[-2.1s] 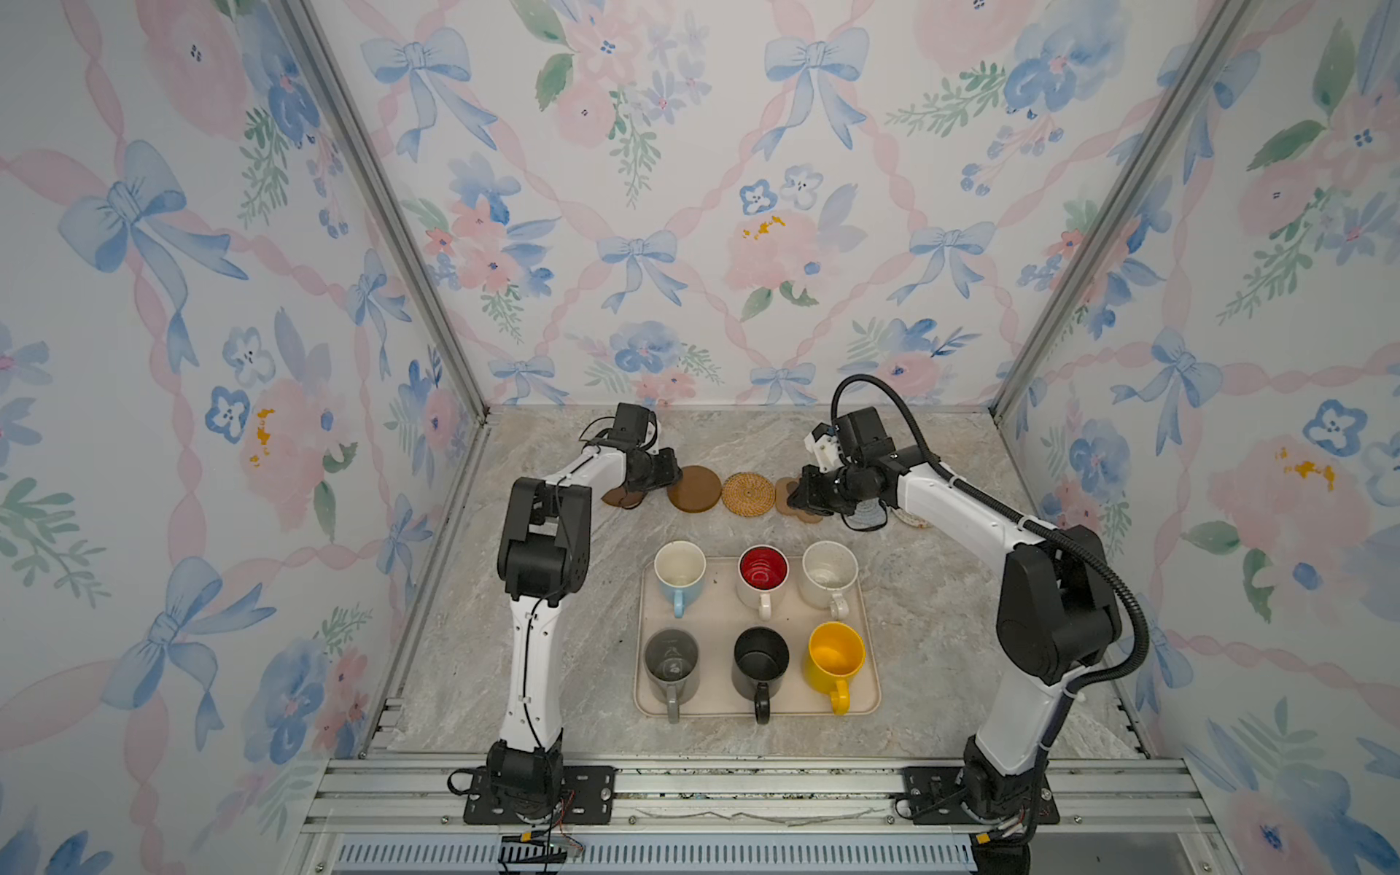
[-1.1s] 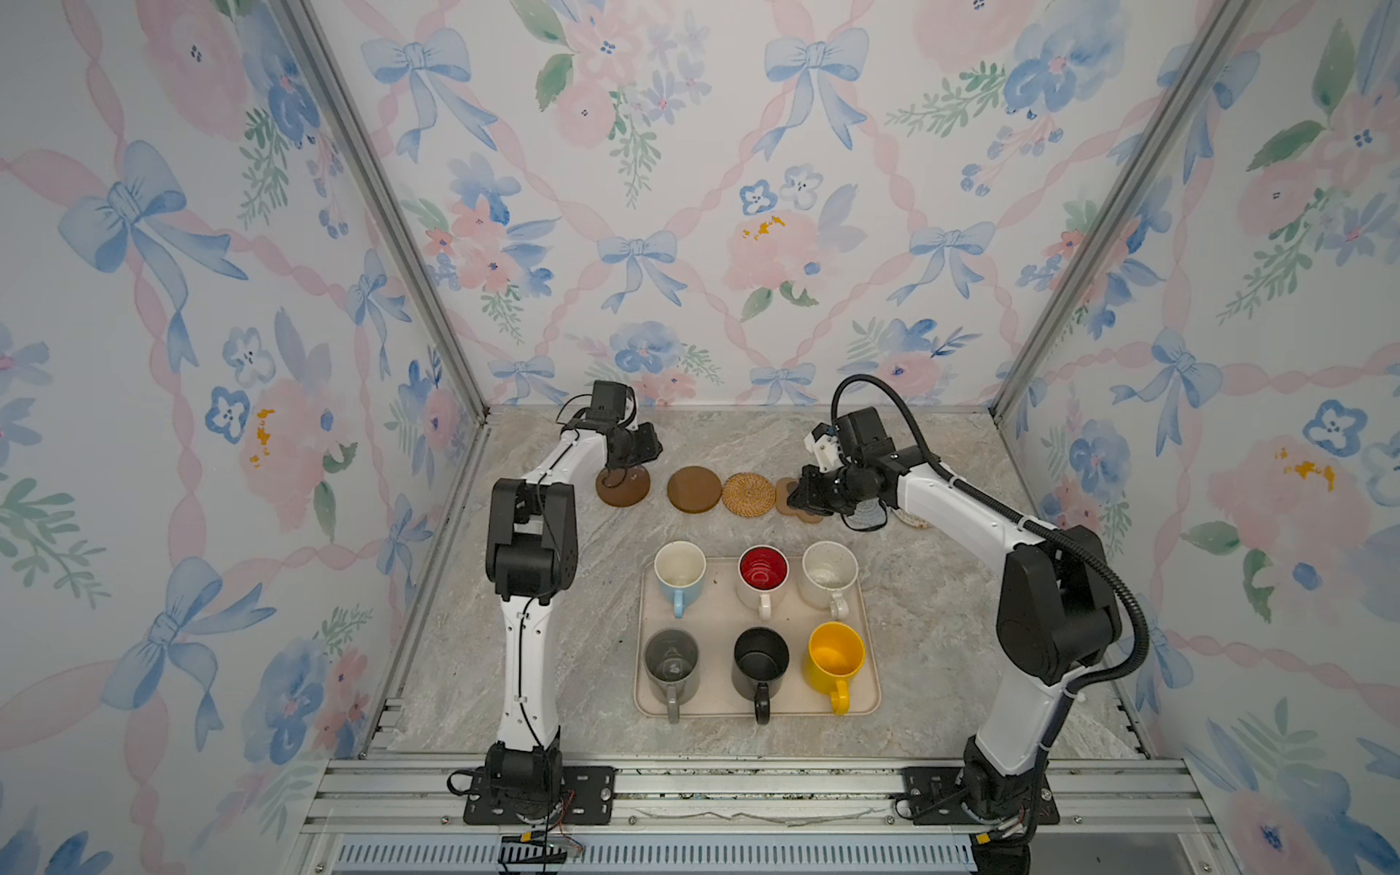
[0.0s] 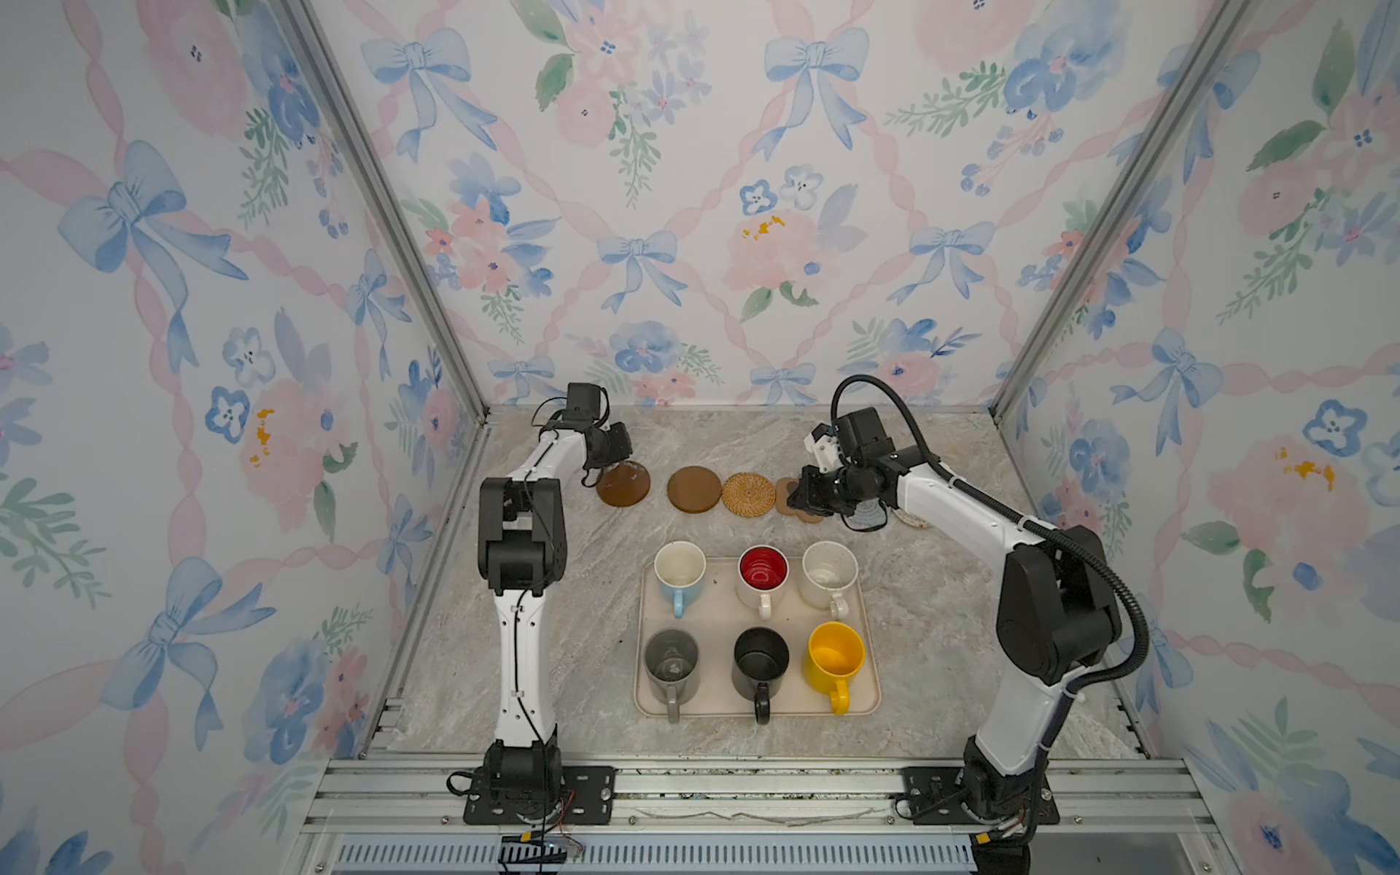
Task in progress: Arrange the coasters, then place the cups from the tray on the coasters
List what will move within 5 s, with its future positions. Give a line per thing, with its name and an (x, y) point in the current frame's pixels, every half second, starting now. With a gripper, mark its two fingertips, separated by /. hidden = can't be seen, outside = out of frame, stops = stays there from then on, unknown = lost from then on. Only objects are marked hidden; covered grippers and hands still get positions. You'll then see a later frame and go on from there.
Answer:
robot's left gripper: (619, 452)/(629, 448) (619, 464)/(628, 460) (618, 468)/(628, 465) (610, 421)/(619, 417) (620, 460)/(631, 456) (624, 481)/(633, 477) stops
robot's right gripper: (787, 503)/(788, 503) (787, 503)/(788, 503) (780, 503)/(781, 503) (742, 476)/(750, 480) (718, 463)/(728, 473) (707, 448)/(716, 460) (698, 461)/(708, 472) (700, 461)/(709, 471) (710, 451)/(718, 463) (702, 456)/(712, 467) (705, 462)/(716, 472)

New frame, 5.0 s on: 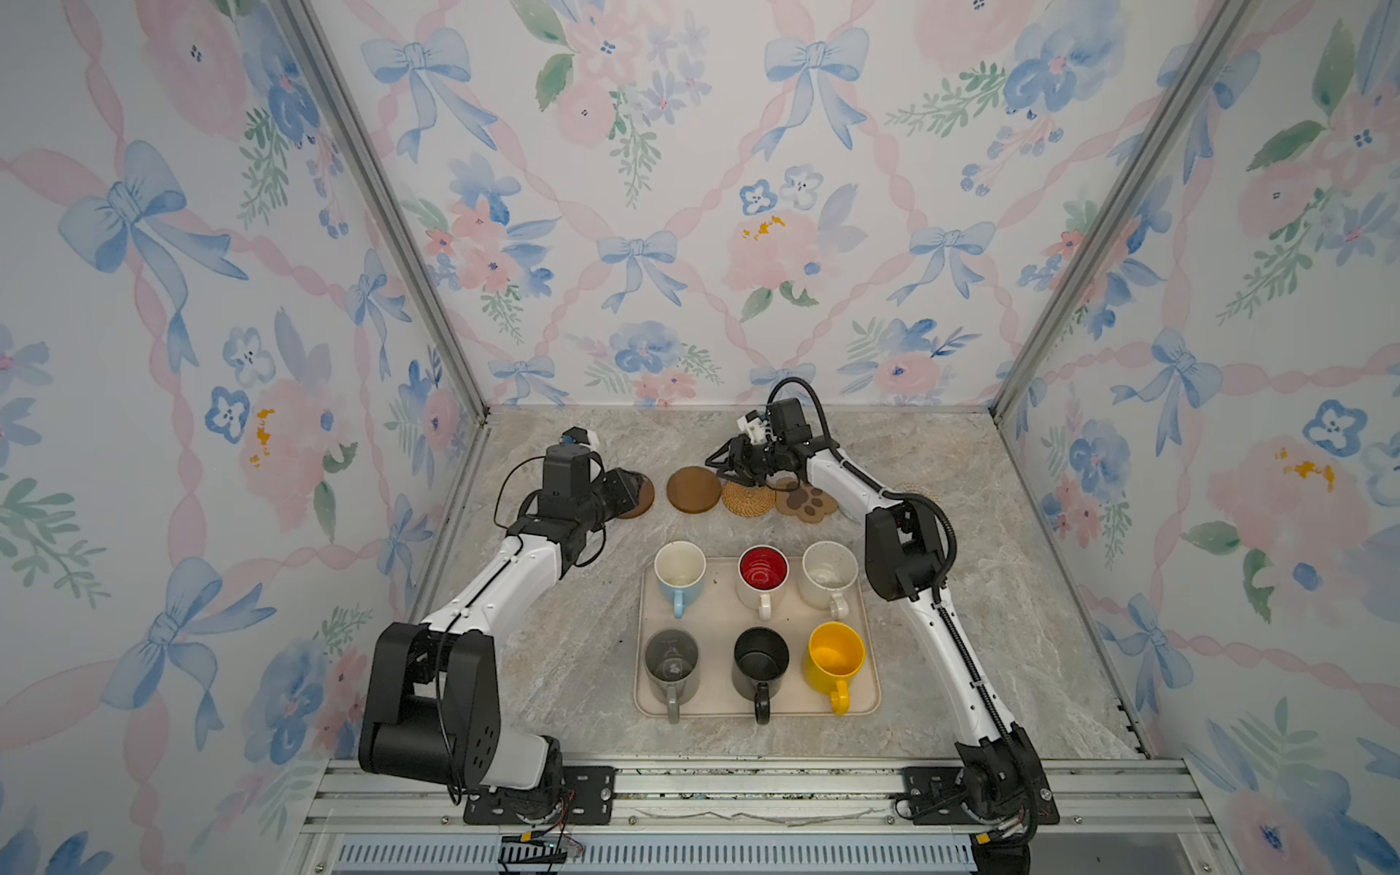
robot's right gripper: (705, 462)/(716, 472) (702, 467)/(713, 477) (705, 473)/(715, 482) (745, 433)/(753, 444) (796, 479)/(806, 482) (820, 503)/(835, 505) (813, 500)/(828, 502) (811, 498)/(827, 501) (854, 457)/(872, 463) (917, 484)/(935, 492) (905, 497)/(922, 505)

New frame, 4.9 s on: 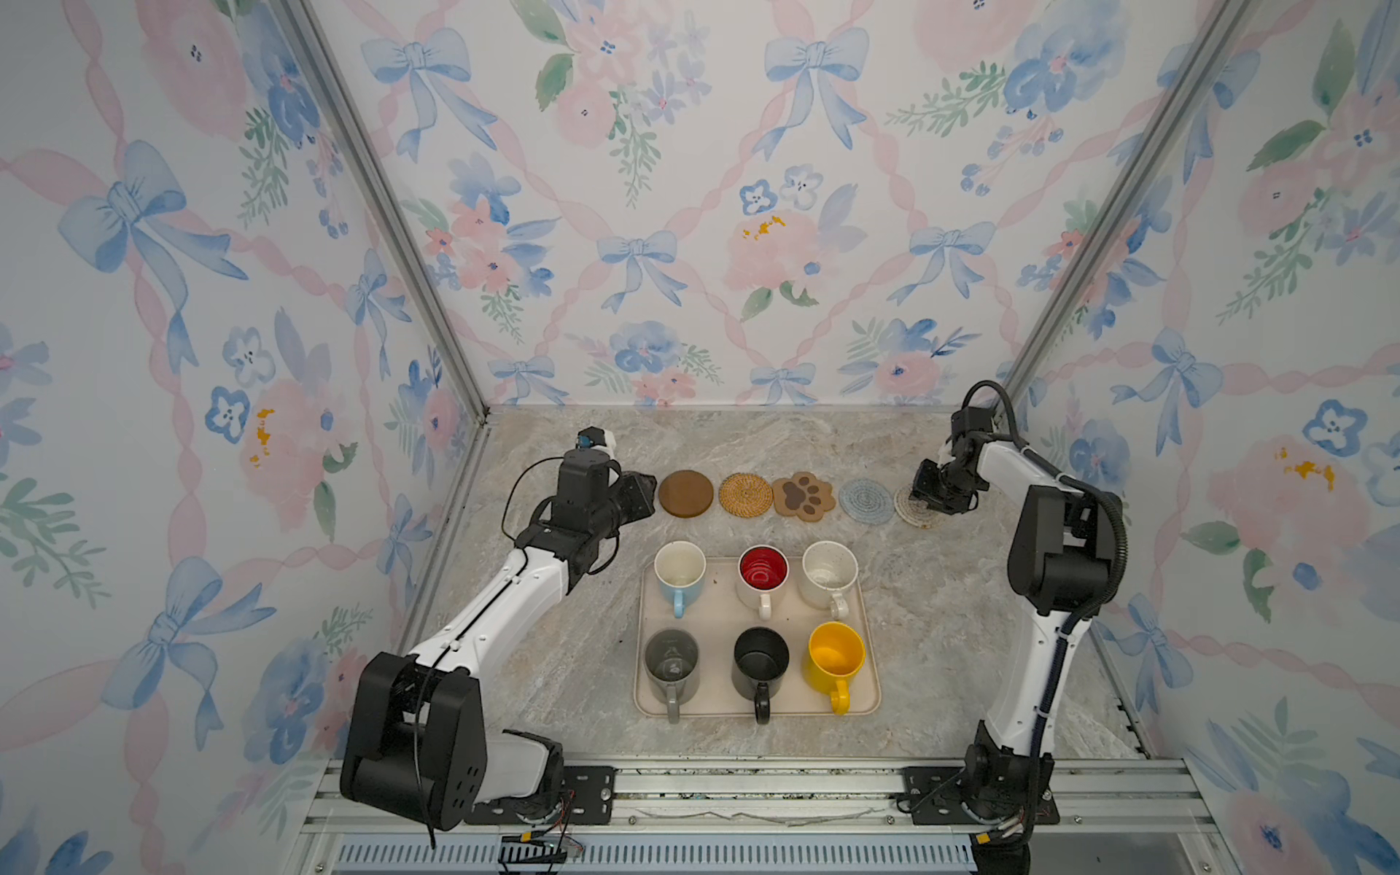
robot's left gripper: (644, 486)/(654, 483) (643, 486)/(653, 483) (643, 483)/(653, 479) (644, 463)/(655, 460) (662, 500)/(681, 498) (651, 518)/(679, 517) (639, 521)/(678, 520) stops
robot's right gripper: (909, 497)/(926, 505) (894, 496)/(911, 504) (893, 473)/(918, 486) (892, 459)/(919, 470) (866, 516)/(904, 515) (851, 589)/(895, 580) (838, 624)/(886, 616) (820, 613)/(858, 611) (825, 608)/(850, 609) stops

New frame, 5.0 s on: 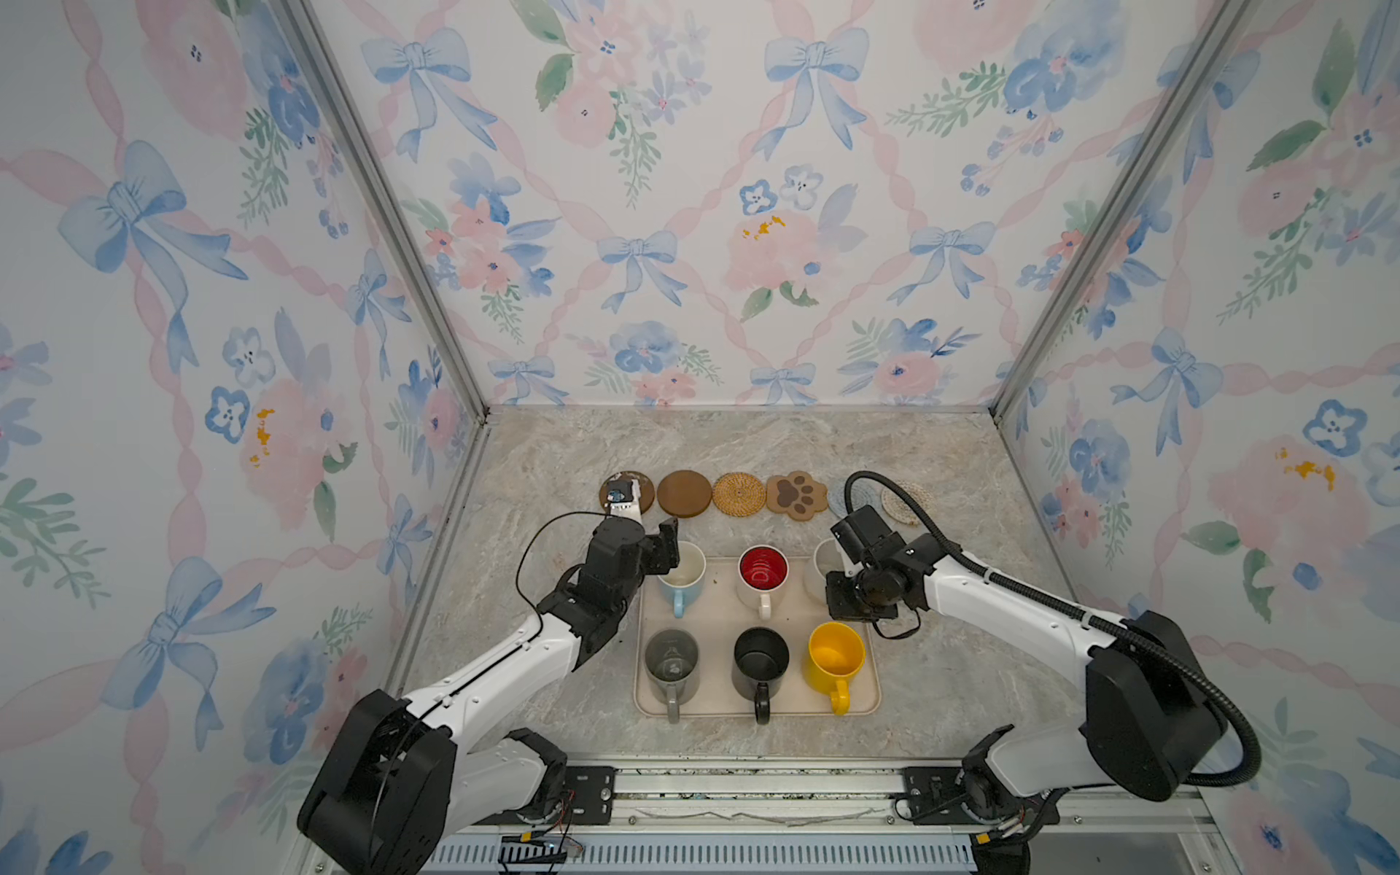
white mug: (838, 571) (838, 569) (839, 556) (863, 528) (911, 486) (930, 471) (926, 474) (922, 478) (918, 483) stops
robot's right gripper: (832, 608)/(841, 609) (834, 607)/(843, 607) (837, 597)/(845, 596) (852, 571)/(861, 571) (909, 514)/(918, 515) (925, 499)/(933, 500) (917, 497)/(926, 498) (916, 502)/(925, 503) stops

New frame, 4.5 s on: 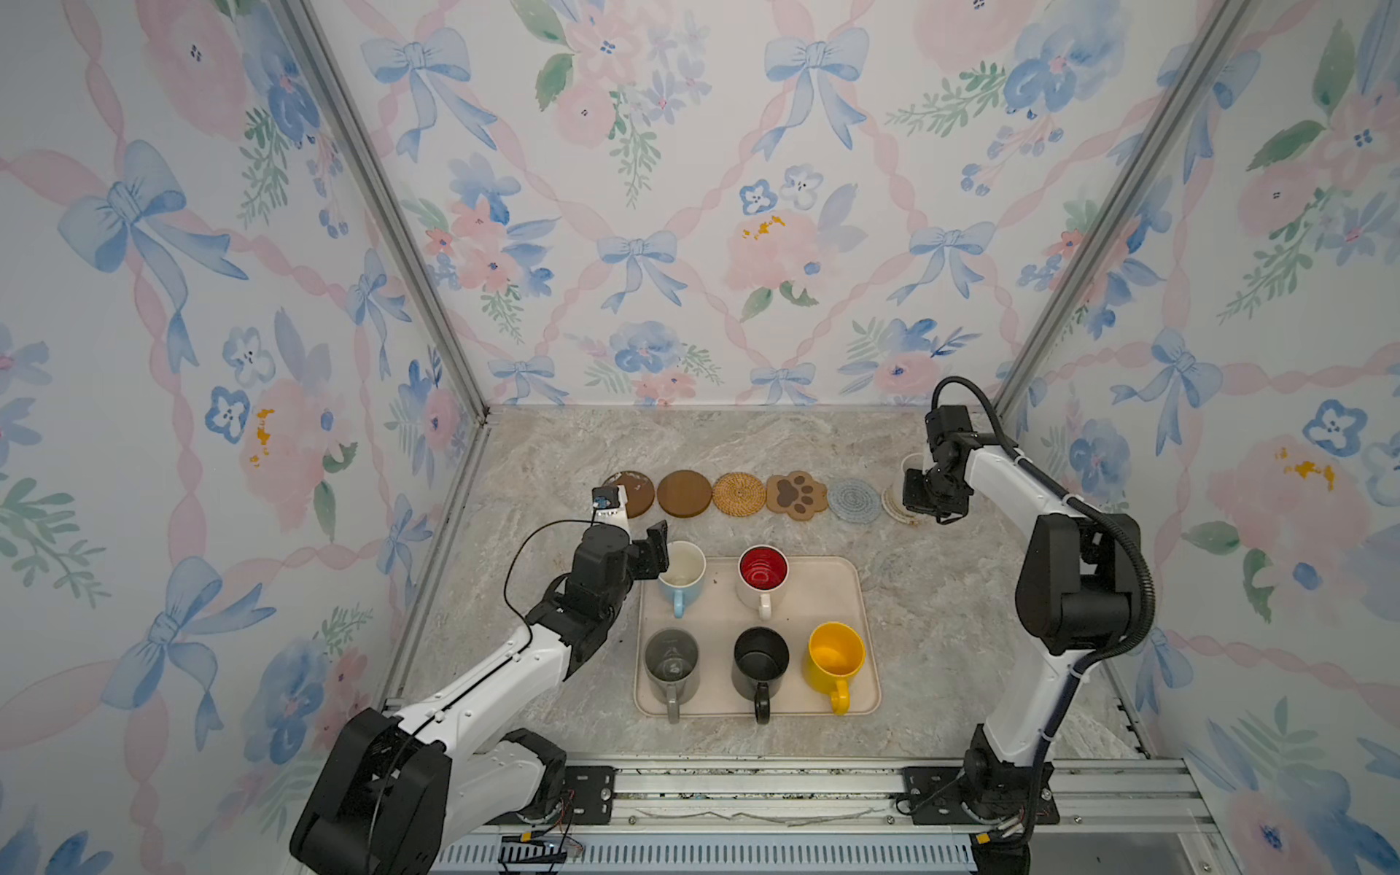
robot's left gripper: (622, 528)/(663, 525) (620, 530)/(661, 527) (617, 530)/(658, 526) (623, 531)/(661, 527) (662, 532)/(700, 535) (662, 565)/(694, 569) (660, 589)/(693, 593) (660, 601)/(693, 605) (663, 603)/(692, 607) (663, 602)/(686, 605) (672, 604)/(675, 604)
robot's right gripper: (916, 508)/(924, 509) (915, 508)/(923, 510) (909, 500)/(938, 506) (887, 447)/(929, 452) (858, 468)/(898, 476) (849, 477)/(887, 484) (845, 476)/(881, 484) (842, 480)/(876, 487) stops

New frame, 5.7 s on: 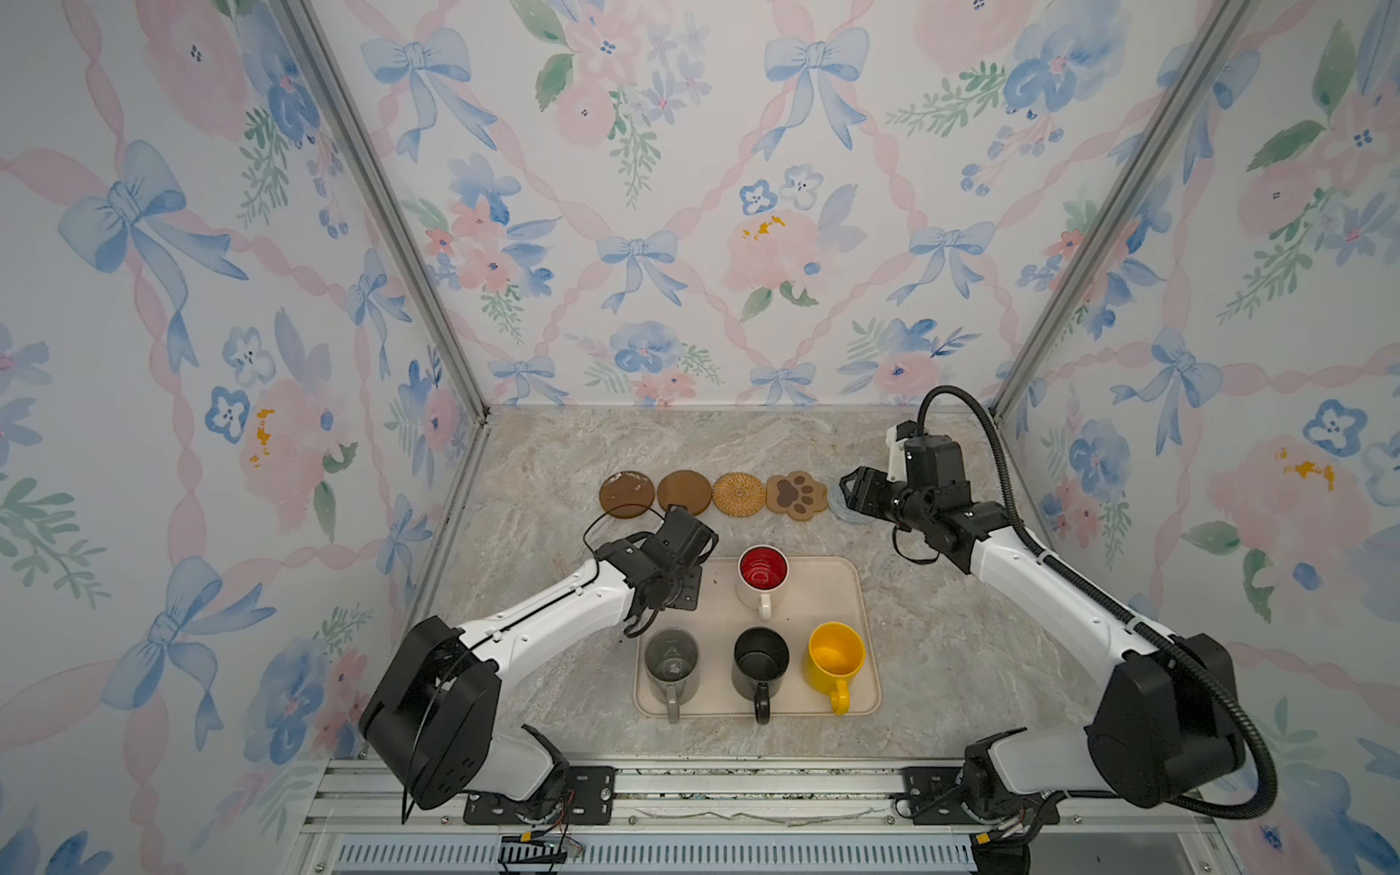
robot's left gripper: (673, 585)/(677, 586) (648, 538)/(651, 538) (623, 507)/(625, 507) (623, 503)/(626, 503) (621, 499)/(623, 499) (621, 500)/(623, 500) (619, 500)/(622, 500) (616, 500)/(626, 499) (608, 496)/(633, 495) (615, 467)/(643, 467) (639, 490)/(670, 489)

